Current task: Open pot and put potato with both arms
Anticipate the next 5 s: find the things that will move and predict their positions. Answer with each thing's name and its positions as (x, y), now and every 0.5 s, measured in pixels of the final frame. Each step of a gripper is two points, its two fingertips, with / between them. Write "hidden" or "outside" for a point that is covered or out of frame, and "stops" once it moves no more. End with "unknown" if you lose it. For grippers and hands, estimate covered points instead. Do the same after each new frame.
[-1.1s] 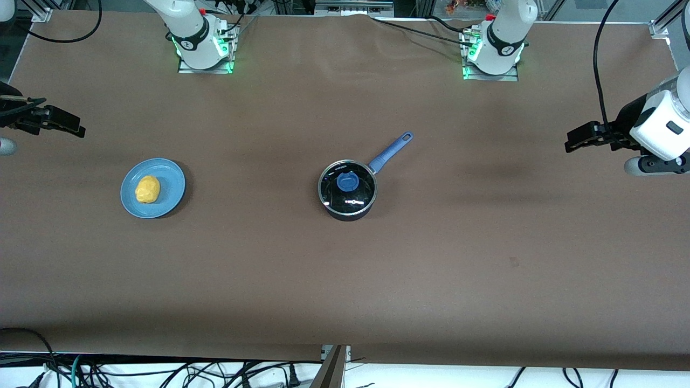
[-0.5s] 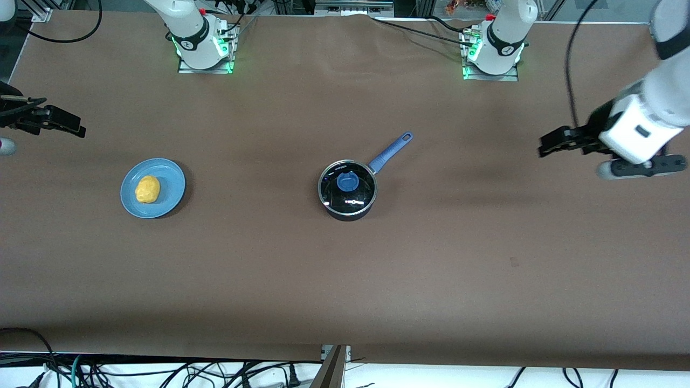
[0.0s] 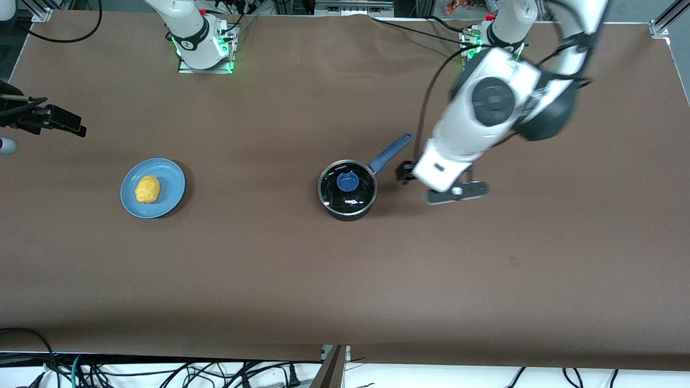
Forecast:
glass lid with blue knob: (347, 186) (347, 186) (347, 186) (347, 186) (347, 186) (347, 187) (351, 191) (430, 213) (509, 224) (538, 223) (539, 223)
robot's left gripper: (406, 180)/(440, 175) (343, 187)/(374, 181) (335, 186)/(365, 181) (337, 188)/(366, 183) (336, 188)/(360, 184) (337, 188)/(358, 184) (338, 189)/(360, 185) (418, 214)/(441, 215) (527, 225)/(548, 232) (534, 220)/(554, 227) (535, 217)/(565, 226)
robot's right gripper: (42, 131)/(83, 133) (44, 129)/(85, 131) (48, 130)/(89, 131) (48, 129)/(89, 130) (49, 126)/(90, 127) (49, 125)/(90, 126) (49, 124)/(90, 126) (49, 124)/(90, 126) (91, 134)/(130, 131) (107, 170)/(144, 168) (130, 188)/(161, 186)

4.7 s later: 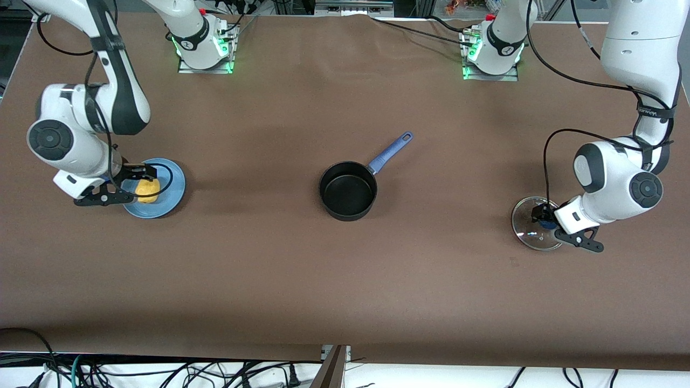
yellow potato: (148, 190) (153, 187) (150, 182) (171, 171) (247, 168) (297, 176) (327, 187) (356, 197) (356, 200) stops
robot's left gripper: (534, 220)/(559, 229) (546, 204)/(579, 211) (563, 160)/(604, 162) (570, 154)/(610, 154) stops
robot's right gripper: (116, 181)/(150, 179) (138, 193)/(166, 190) (139, 190)/(159, 188) (151, 179)/(172, 178) (232, 170)/(250, 179) (314, 178)/(328, 192) (337, 187)/(348, 200) (336, 184)/(352, 203) (296, 172)/(320, 193) (197, 171)/(230, 186) (99, 158)/(137, 159)

